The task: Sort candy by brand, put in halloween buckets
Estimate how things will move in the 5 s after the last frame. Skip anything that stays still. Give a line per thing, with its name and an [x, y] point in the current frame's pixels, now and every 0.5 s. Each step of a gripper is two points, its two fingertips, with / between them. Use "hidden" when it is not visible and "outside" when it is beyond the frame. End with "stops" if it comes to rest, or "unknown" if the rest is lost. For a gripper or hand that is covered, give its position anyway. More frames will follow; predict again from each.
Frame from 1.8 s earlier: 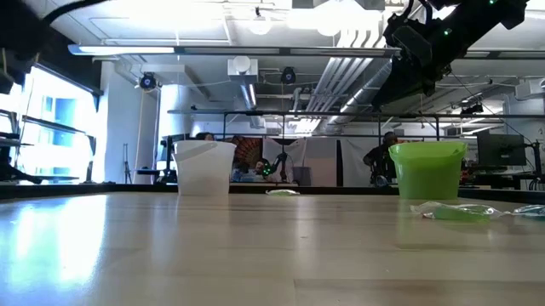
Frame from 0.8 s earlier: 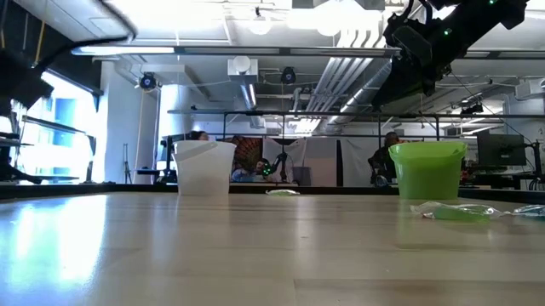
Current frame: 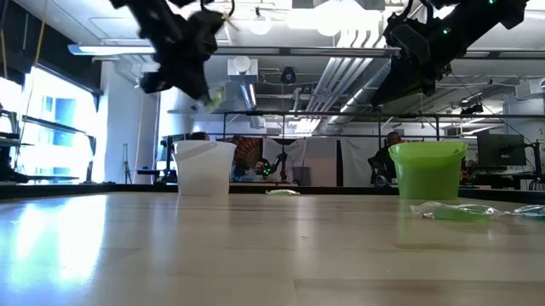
green wrapped candy: [214, 99] [202, 128] hidden hidden hidden hidden hidden hidden hidden hidden hidden
green wrapped candy: [460, 212] [460, 212] [460, 212] [460, 212] [460, 212] [460, 212] [455, 211] [415, 187] [316, 94] [298, 76] [292, 70]
robot's left gripper: [207, 104]/[207, 104] [211, 124]/[211, 124] [208, 145]/[212, 145] [236, 112]/[245, 109] [260, 100]/[267, 92] [248, 91]/[252, 81] [237, 74]/[239, 63] [232, 67]/[237, 51] [259, 78]/[270, 43] [272, 91]/[284, 56] [271, 78]/[279, 51]
robot's right gripper: [372, 104]/[372, 104] [371, 104]/[371, 104] [372, 104]/[372, 104] [405, 113]/[407, 124] [455, 158]/[456, 169] [462, 149]/[476, 166] [475, 211]/[468, 212] [438, 208]/[438, 209] [316, 99]/[316, 99] [303, 85]/[303, 86] [294, 76]/[294, 76]

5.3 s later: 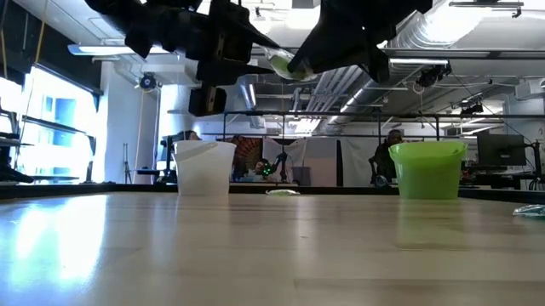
green wrapped candy: [288, 65] [266, 88] [245, 111] [214, 132] hidden hidden hidden hidden hidden hidden hidden
blue wrapped candy: [532, 211] [532, 211] [532, 211] [532, 211] [532, 211] [532, 211] [532, 211] [532, 211] [532, 211] [532, 211] [462, 185]
robot's left gripper: [273, 71]/[278, 51] [274, 54]/[274, 53] [250, 89]/[250, 89] [209, 126]/[209, 126] [201, 132]/[203, 131] [202, 123]/[209, 119] [216, 88]/[219, 86] [237, 63]/[238, 62] [234, 59]/[235, 57] [233, 56]/[233, 53] [233, 52]/[234, 49]
robot's right gripper: [292, 74]/[292, 74] [286, 66]/[295, 77] [287, 67]/[300, 79] [286, 69]/[299, 81] [286, 70]/[299, 83] [284, 73]/[296, 86] [354, 127]/[355, 127] [458, 158]/[471, 161] [521, 170]/outside [529, 221]/outside [485, 203]/[488, 203]

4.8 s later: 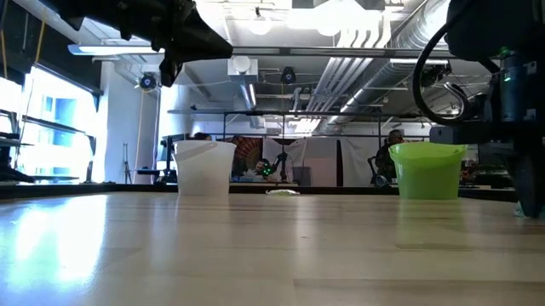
blue wrapped candy: [531, 211] [375, 126] [287, 49] [272, 32] [270, 28] [264, 47] [235, 91] [198, 127] [198, 144] hidden hidden
robot's left gripper: [233, 54]/[233, 51] [234, 61]/[234, 57] [254, 62]/[256, 33] [275, 52]/[278, 18] [275, 30]/[275, 27] [275, 36]/[275, 36] [223, 93]/[223, 93] [200, 120]/[200, 120] [200, 138]/[200, 138] [196, 137]/[202, 135] [199, 106]/[206, 102]
robot's right gripper: [541, 217]/[543, 218] [359, 124]/[359, 124] [291, 51]/[292, 51] [282, 37]/[282, 37] [277, 30]/[277, 30] [278, 31]/[290, 54] [281, 39]/[295, 62] [277, 48]/[291, 68] stops

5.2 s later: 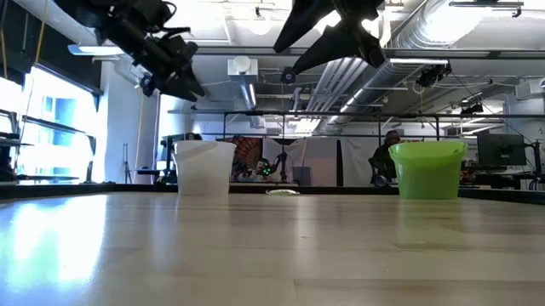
robot's left gripper: [198, 100]/[205, 95] [205, 82]/[210, 75] [215, 62]/[220, 55] [218, 67]/[222, 57] [219, 54]/[220, 48] [219, 51]/[219, 51] [218, 60]/[218, 57] [213, 70]/[214, 67] [211, 74]/[212, 72] [209, 79]/[210, 77] [207, 81]/[209, 79]
robot's right gripper: [277, 53]/[293, 71] [273, 66]/[288, 81] [270, 64]/[285, 79] [270, 64]/[285, 79] [275, 70]/[291, 84] [288, 107]/[299, 113] [295, 149]/[310, 154] [292, 179]/[308, 183] [287, 188]/[300, 191] stops

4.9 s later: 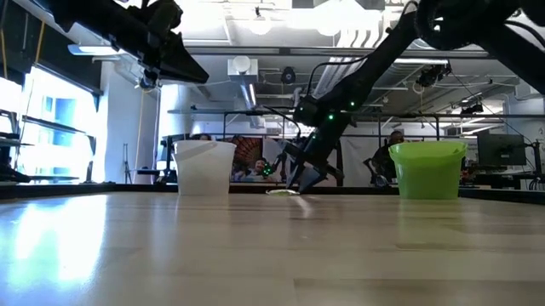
robot's left gripper: [208, 81]/[209, 79] [206, 83]/[207, 81] [204, 86]/[205, 84] [204, 87]/[205, 84] [203, 88]/[205, 85] [203, 88]/[205, 85] [203, 88]/[205, 85] [201, 93]/[203, 90] [200, 95]/[201, 91] [198, 97]/[200, 94] [197, 98]/[199, 95]
robot's right gripper: [288, 188]/[298, 193] [294, 193]/[294, 193] [290, 182]/[292, 182] [287, 179]/[297, 180] [288, 189]/[296, 190] [287, 188]/[288, 189] [284, 187]/[292, 188] stops

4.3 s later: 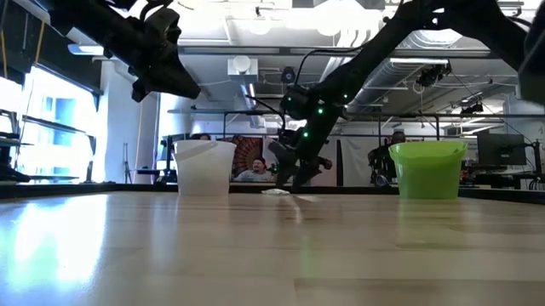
robot's left gripper: [198, 96]/[200, 93] [198, 97]/[200, 94] [197, 98]/[199, 95] [197, 99]/[198, 96] [196, 100]/[198, 97] [199, 89]/[200, 87] [236, 76]/[236, 76] [272, 101]/[272, 101] [269, 144]/[275, 142] [276, 156]/[289, 154] [288, 161]/[296, 162]
robot's right gripper: [280, 186]/[294, 188] [282, 189]/[292, 192] [298, 196]/[298, 196] [273, 163]/[273, 163] [288, 188]/[288, 188] [299, 185]/[299, 185] [318, 137]/[318, 137] [348, 99]/[348, 99] [358, 99]/[358, 99] stops

